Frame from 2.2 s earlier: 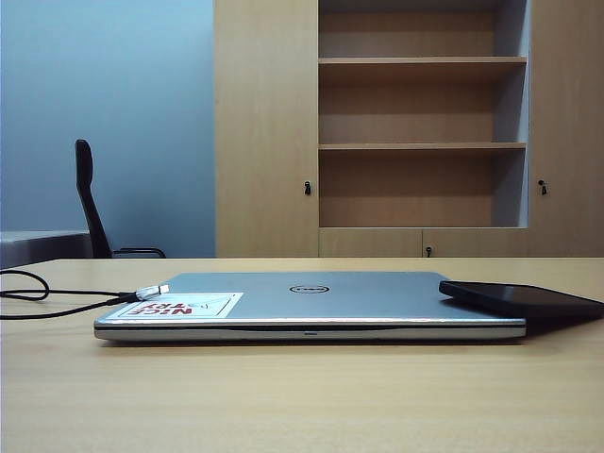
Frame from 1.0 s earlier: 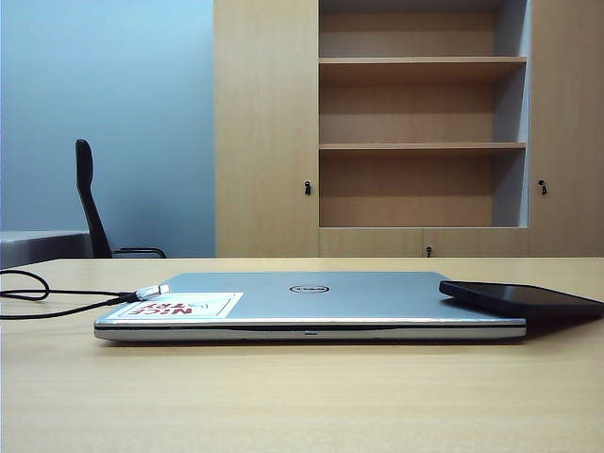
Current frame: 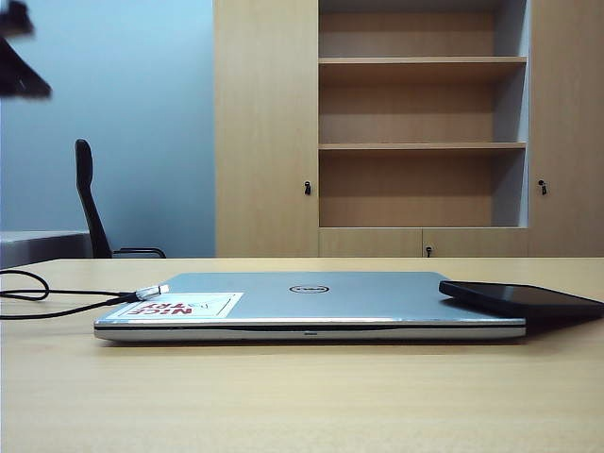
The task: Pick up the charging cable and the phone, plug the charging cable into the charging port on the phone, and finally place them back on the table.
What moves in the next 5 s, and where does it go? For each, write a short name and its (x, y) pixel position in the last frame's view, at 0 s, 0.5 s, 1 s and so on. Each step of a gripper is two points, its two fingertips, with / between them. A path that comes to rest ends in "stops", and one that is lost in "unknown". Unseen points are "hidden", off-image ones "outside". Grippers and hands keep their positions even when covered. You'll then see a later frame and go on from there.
black charging cable: (71, 298) (71, 298) (71, 298) (71, 298) (71, 298) (71, 298) (70, 300) (67, 284) (70, 249) (85, 241) (97, 238)
robot's left gripper: (49, 98)/(52, 98) (77, 200)/(80, 201) (106, 232)/(108, 233) (104, 250)/(117, 267) (104, 283)/(114, 305) (113, 300)/(123, 323) (118, 301)/(129, 324) (130, 302)/(132, 306) (130, 167)/(134, 167) (208, 192)/(212, 190) (227, 189)/(231, 187)
robot's right gripper: outside outside outside outside outside outside outside outside outside (563, 42)/(565, 43) outside

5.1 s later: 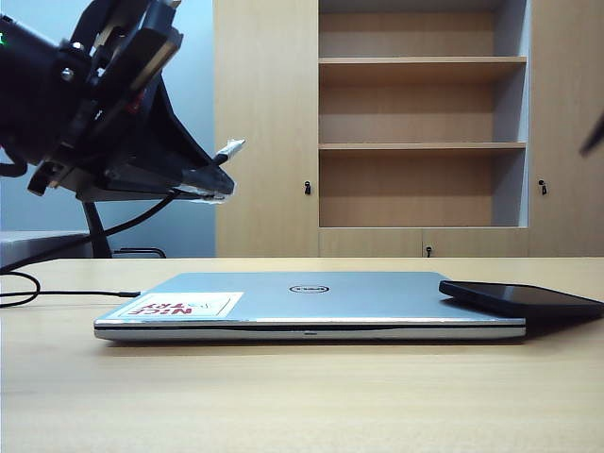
black charging cable: (99, 238) (99, 238) (99, 238) (99, 238) (99, 238) (99, 238) (99, 238) (99, 238) (99, 239) (99, 247) (98, 253)
black smartphone: (522, 299) (522, 299) (522, 299) (522, 299) (520, 299) (506, 296) (494, 291) (483, 283) (482, 265) (548, 238) (587, 239)
robot's left gripper: (227, 189)/(231, 187) (227, 189)/(231, 187) (227, 189)/(231, 187) (227, 189)/(231, 187) (227, 189)/(231, 187) (227, 189)/(231, 187) (227, 189)/(231, 187) (227, 189)/(231, 187) (227, 190)/(230, 188) (223, 202)/(227, 200) (217, 219)/(221, 218)
robot's right gripper: (593, 150)/outside (552, 213)/outside (552, 261)/outside (528, 272)/(577, 339) (522, 269)/(569, 334) (502, 266)/(546, 327) (507, 277)/(536, 317) (520, 290)/(532, 306) (518, 268)/(523, 275) (572, 177)/(579, 181) outside

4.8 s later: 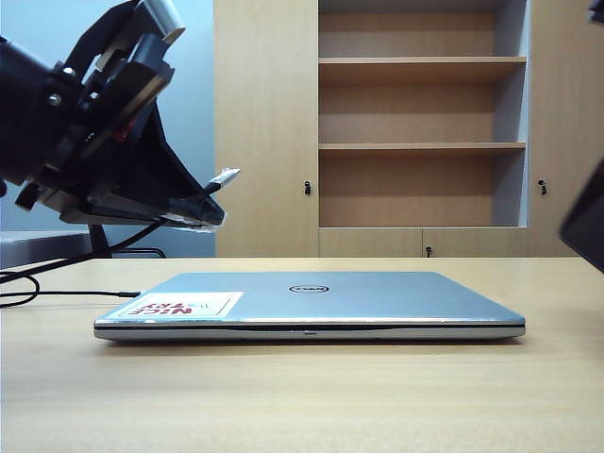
black charging cable: (98, 253) (98, 253) (98, 253) (98, 253) (98, 253) (101, 260) (107, 272) (117, 285) (123, 299) stops
black smartphone: (595, 223) (579, 258) (576, 302) (576, 308) (578, 302) (513, 244) (413, 178) (347, 184) (326, 199) (315, 204) (302, 203)
robot's left gripper: (217, 219)/(221, 218) (217, 219)/(221, 218) (217, 219)/(221, 218) (217, 219)/(221, 218) (217, 219)/(221, 218) (208, 241)/(212, 240) (224, 260)/(228, 258) (249, 262)/(253, 258) (265, 284)/(270, 280) (269, 275)/(274, 271) (268, 278)/(273, 274)
robot's right gripper: outside outside outside (598, 268)/outside outside (526, 226)/(533, 229) (387, 174)/(391, 179) (361, 167)/(363, 173) (326, 190)/(329, 197) (322, 198)/(324, 205) (299, 195)/(301, 202)

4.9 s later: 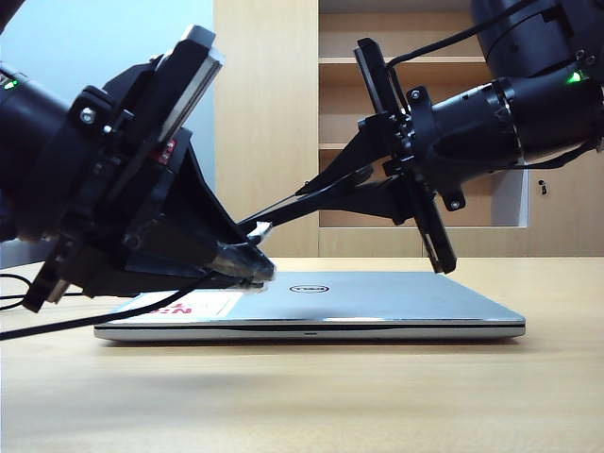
black charging cable: (122, 296) (123, 298) (124, 298) (125, 297) (125, 296) (123, 298) (122, 300) (134, 314) (196, 334) (250, 353) (270, 365)
black smartphone: (304, 202) (292, 209) (295, 213) (297, 214) (298, 215) (295, 215) (292, 215) (297, 221) (436, 220) (539, 227) (562, 248)
robot's left gripper: (268, 278)/(273, 274) (268, 279)/(273, 275) (269, 280)/(273, 275) (268, 278)/(273, 274) (269, 279)/(273, 275) (269, 279)/(274, 275) (267, 282)/(274, 276) (258, 250)/(317, 190) (269, 143)/(274, 139) (185, 125)/(188, 123) (173, 130)/(176, 128)
robot's right gripper: (299, 195)/(302, 202) (297, 194)/(300, 201) (300, 198)/(302, 205) (303, 203)/(306, 209) (302, 204)/(305, 211) (294, 205)/(297, 211) (292, 204)/(295, 211) (303, 208)/(306, 214) (440, 201)/(444, 206) (542, 195)/(547, 200) (563, 237)/(569, 241)

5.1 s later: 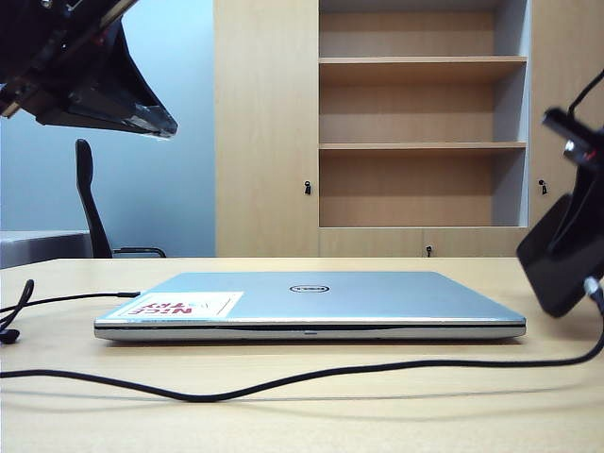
black smartphone: (569, 255) (561, 282) (565, 297) (561, 309) stops
robot's left gripper: (173, 130)/(176, 128) (173, 130)/(176, 128) (173, 130)/(176, 128) (170, 120)/(173, 119) (117, 85)/(120, 83) (76, 92)/(78, 90) (47, 99)/(50, 97) (54, 124)/(56, 122) (57, 164)/(60, 163) (58, 169)/(61, 167) (51, 224)/(54, 223)
robot's right gripper: (560, 257)/(566, 261) (550, 283)/(555, 286) (560, 282)/(580, 292) (588, 227)/(592, 228) (578, 88)/(579, 88) (592, 40)/(593, 40) outside outside outside outside outside

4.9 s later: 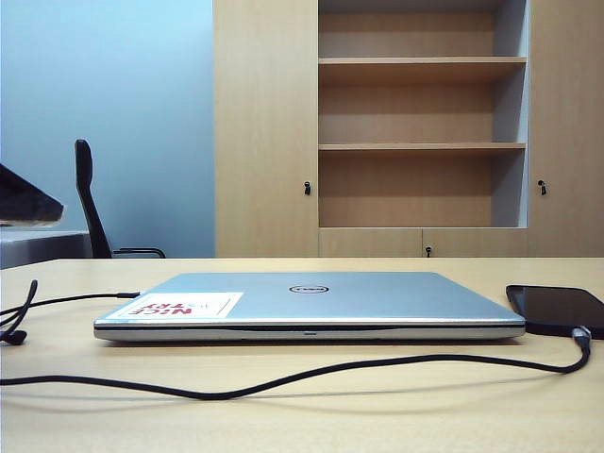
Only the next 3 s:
robot's left gripper: (52, 214)/(55, 213) (50, 235)/(53, 234) (7, 139)/(10, 138) outside stops

